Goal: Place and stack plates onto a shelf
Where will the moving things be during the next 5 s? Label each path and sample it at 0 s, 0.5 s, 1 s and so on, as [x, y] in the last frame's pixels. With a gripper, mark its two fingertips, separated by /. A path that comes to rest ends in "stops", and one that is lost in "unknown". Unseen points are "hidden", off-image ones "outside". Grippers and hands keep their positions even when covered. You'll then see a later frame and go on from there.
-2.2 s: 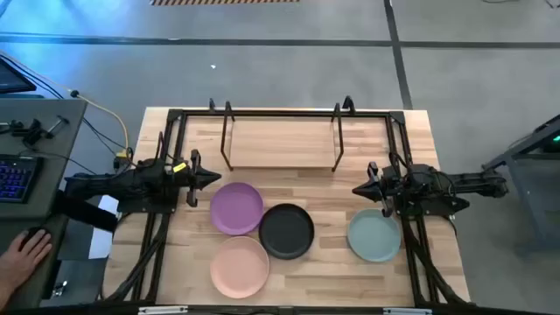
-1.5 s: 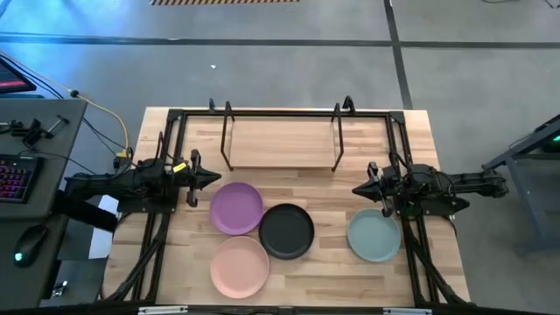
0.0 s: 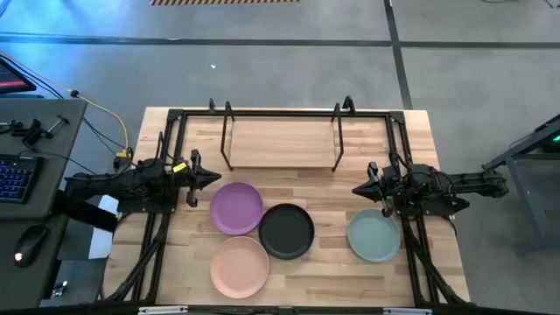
robot's right gripper: [353, 192]/[353, 192] [353, 192]/[353, 192] [353, 192]/[353, 192] [382, 141]/[382, 141] [349, 156]/[349, 156] [357, 240]/[364, 234] [376, 269]/[386, 267] [379, 265]/[389, 264] [379, 257]/[390, 255] [377, 264]/[385, 259] [378, 273]/[382, 264]

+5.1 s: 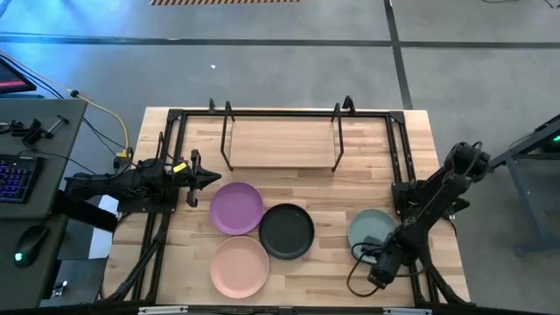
light blue plate: [374, 235] [372, 231] [372, 231] [371, 228] [372, 226] [372, 225] [359, 225] [324, 208] [289, 166] [301, 142] [311, 140]
robot's right gripper: [377, 273]/[382, 264] [374, 263]/[378, 253] [371, 258]/[373, 248] [364, 254]/[365, 248] [362, 253]/[364, 244] [364, 249]/[364, 248] [361, 251]/[361, 251] [330, 233]/[330, 233] [296, 182]/[296, 182] [306, 156]/[306, 156] [307, 159]/[307, 159]

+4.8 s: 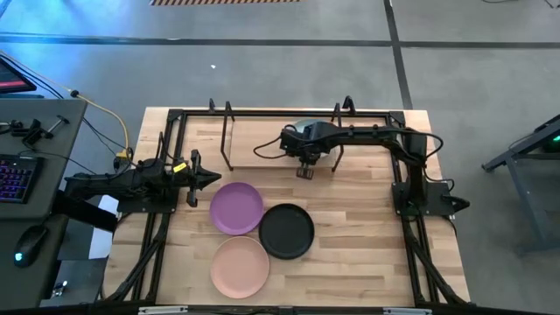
robot's left gripper: [221, 176]/[221, 176] [221, 176]/[221, 176] [221, 176]/[221, 176] [221, 176]/[221, 176] [221, 176]/[221, 176] [221, 175]/[221, 175] [215, 169]/[215, 169] [213, 168]/[213, 168] [209, 154]/[209, 155] [219, 186]/[219, 189] [199, 208]/[204, 210]
robot's right gripper: [307, 158]/[307, 158] [307, 159]/[307, 159] [302, 163]/[305, 155] [300, 182]/[303, 173] [303, 187]/[305, 178] [304, 186]/[305, 177] [317, 174]/[319, 165] [317, 165]/[319, 159] [335, 174]/[335, 174] [339, 167]/[339, 167] [339, 168]/[339, 168]

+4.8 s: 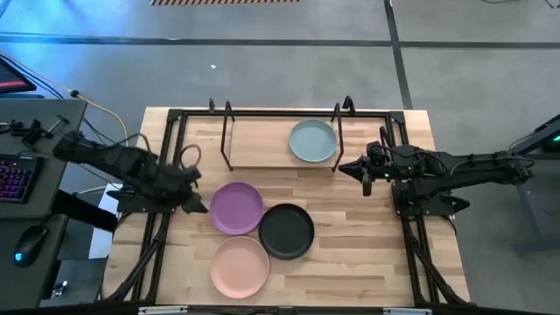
purple plate: [236, 208] [236, 209] [236, 210] [241, 208] [246, 206] [256, 203] [285, 140] [283, 136] [266, 134] [263, 136] [263, 138]
robot's left gripper: [203, 207]/[207, 210] [199, 209]/[205, 210] [204, 208]/[210, 208] [211, 210]/[217, 209] [217, 209]/[217, 209] [233, 196]/[233, 196] [260, 132]/[260, 132] [262, 122]/[262, 122] [246, 118]/[246, 118] [242, 119]/[242, 119] [245, 123]/[246, 123]

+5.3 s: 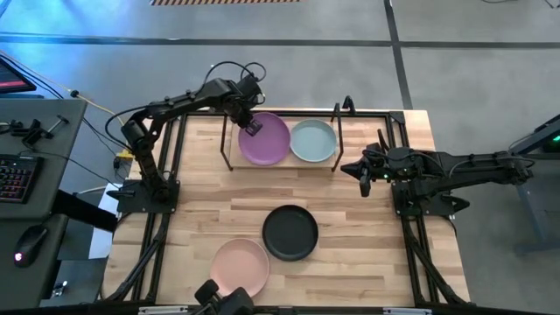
robot's left gripper: [245, 123]/[246, 123] [244, 121]/[247, 124] [259, 99]/[261, 100] [243, 121]/[243, 121] [217, 124]/[217, 124] [202, 123]/[202, 123] [202, 122]/[202, 122] [202, 118]/[202, 118] [201, 115]/[201, 115] [199, 111]/[199, 111] [213, 127]/[213, 127]
robot's right gripper: [341, 168]/[341, 168] [341, 167]/[341, 167] [340, 151]/[340, 151] [343, 135]/[343, 135] [346, 126]/[346, 126] [370, 122]/[370, 122] [348, 138]/[348, 138] [340, 137]/[340, 137] [333, 139]/[333, 139] [347, 129]/[347, 129] [349, 141]/[349, 141]

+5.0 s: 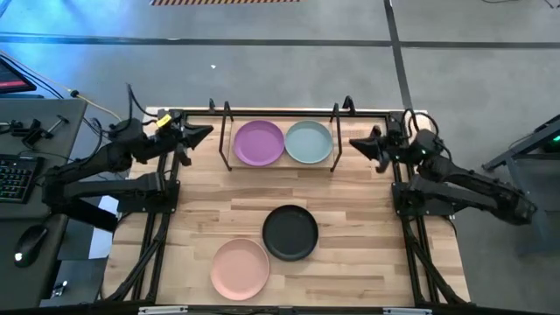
black plate: [291, 233] [291, 233] [291, 233] [291, 233] [291, 233] [290, 233] [288, 233] [285, 237] [282, 242] [280, 247] [280, 247]
pink plate: [240, 269] [240, 269] [240, 269] [240, 269] [240, 269] [240, 269] [240, 269] [236, 271] [231, 274] [227, 277] [227, 277]
robot's left gripper: [213, 127]/[213, 127] [218, 139]/[218, 139] [214, 139]/[214, 139] [211, 132]/[211, 132] [212, 134]/[212, 134] stops
robot's right gripper: [349, 141]/[349, 141] [344, 136]/[344, 136] [336, 139]/[336, 139] [309, 218]/[309, 218] [308, 236]/[310, 234] [312, 231]/[321, 228] [310, 233]/[317, 230] [303, 207]/[303, 207] [304, 225]/[307, 224] [299, 237]/[309, 236] [299, 238]/[309, 236]

